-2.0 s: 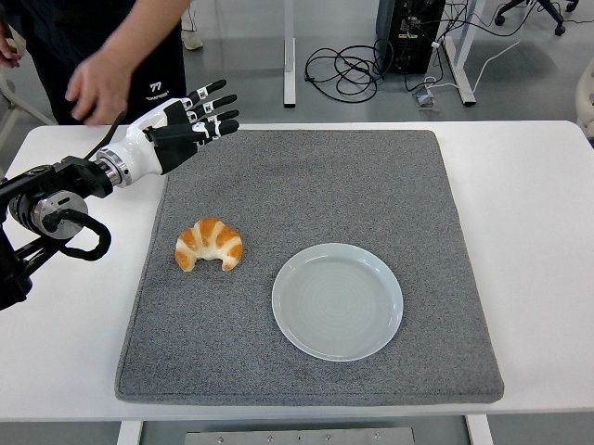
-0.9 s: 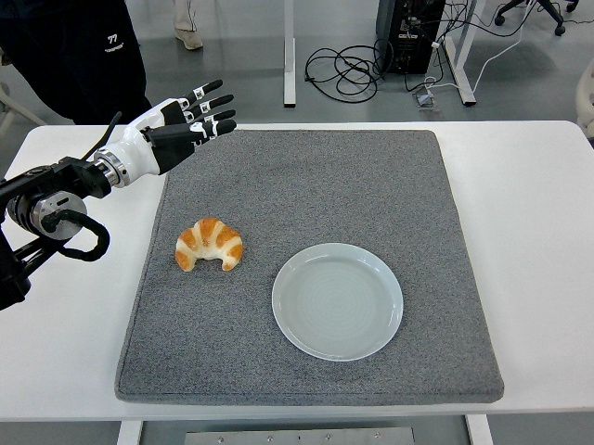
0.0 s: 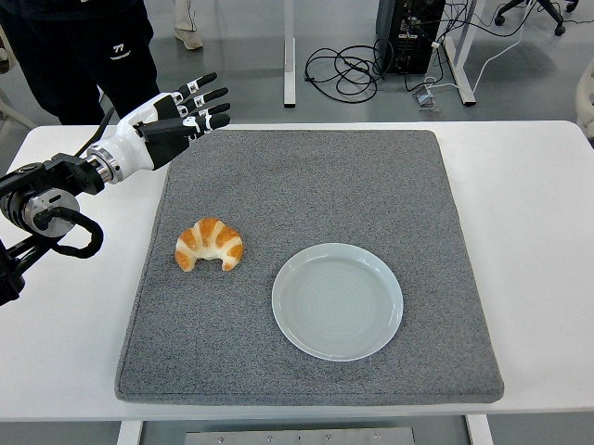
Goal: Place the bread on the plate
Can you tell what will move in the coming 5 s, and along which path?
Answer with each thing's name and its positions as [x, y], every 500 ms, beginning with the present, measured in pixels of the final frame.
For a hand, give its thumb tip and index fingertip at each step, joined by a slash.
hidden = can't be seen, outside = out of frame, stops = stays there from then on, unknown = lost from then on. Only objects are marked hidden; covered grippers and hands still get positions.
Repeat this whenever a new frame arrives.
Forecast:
croissant bread: [209, 244] [209, 244] [209, 244] [209, 244] [209, 244] [209, 244] [212, 243] [213, 242] [212, 243] [214, 239] [218, 213]
black and white robot hand: [230, 119]/[216, 75] [219, 117]/[207, 71] [199, 148]/[201, 66] [167, 197]/[183, 108] [163, 236]/[183, 152] [181, 247]/[195, 168] [197, 255]/[213, 183] [212, 250]/[229, 193] [211, 251]/[228, 209] [214, 242]/[227, 216] [218, 217]/[232, 190]

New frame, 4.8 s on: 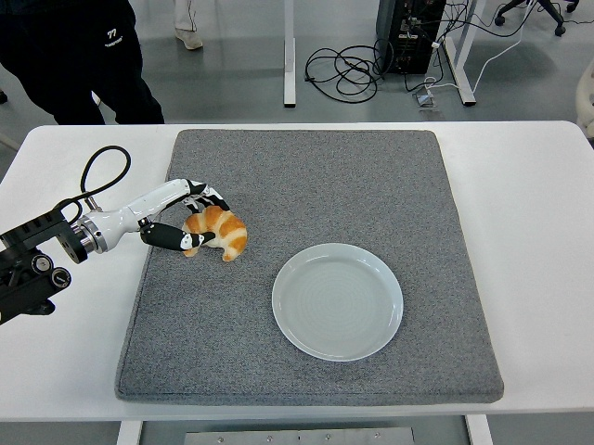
croissant bread: [215, 232] [223, 183] [283, 139] [328, 199] [361, 258] [351, 298] [344, 309] [338, 301] [343, 299] [346, 296] [347, 296]
black and white robot hand: [215, 235]/[229, 210] [222, 187]/[236, 159] [282, 141]/[300, 114] [327, 200]/[348, 176] [361, 258]/[385, 236] [352, 299]/[376, 279] [345, 309]/[369, 289] [338, 302]/[360, 281] [344, 301]/[368, 273] [345, 307]/[377, 257] [340, 290]/[372, 217]

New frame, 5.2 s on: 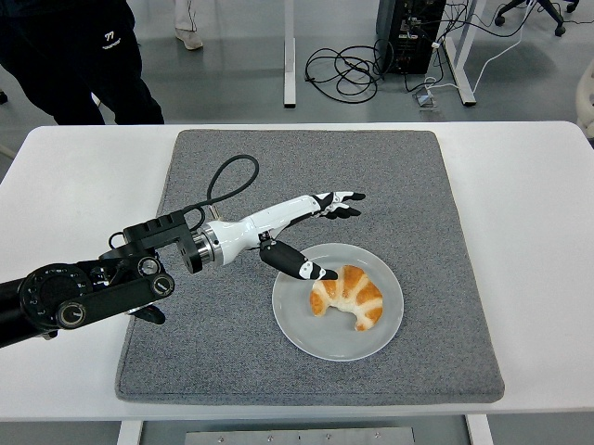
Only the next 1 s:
black and white robot hand: [338, 275]/[366, 196] [311, 206]/[312, 123] [268, 141]/[250, 69]

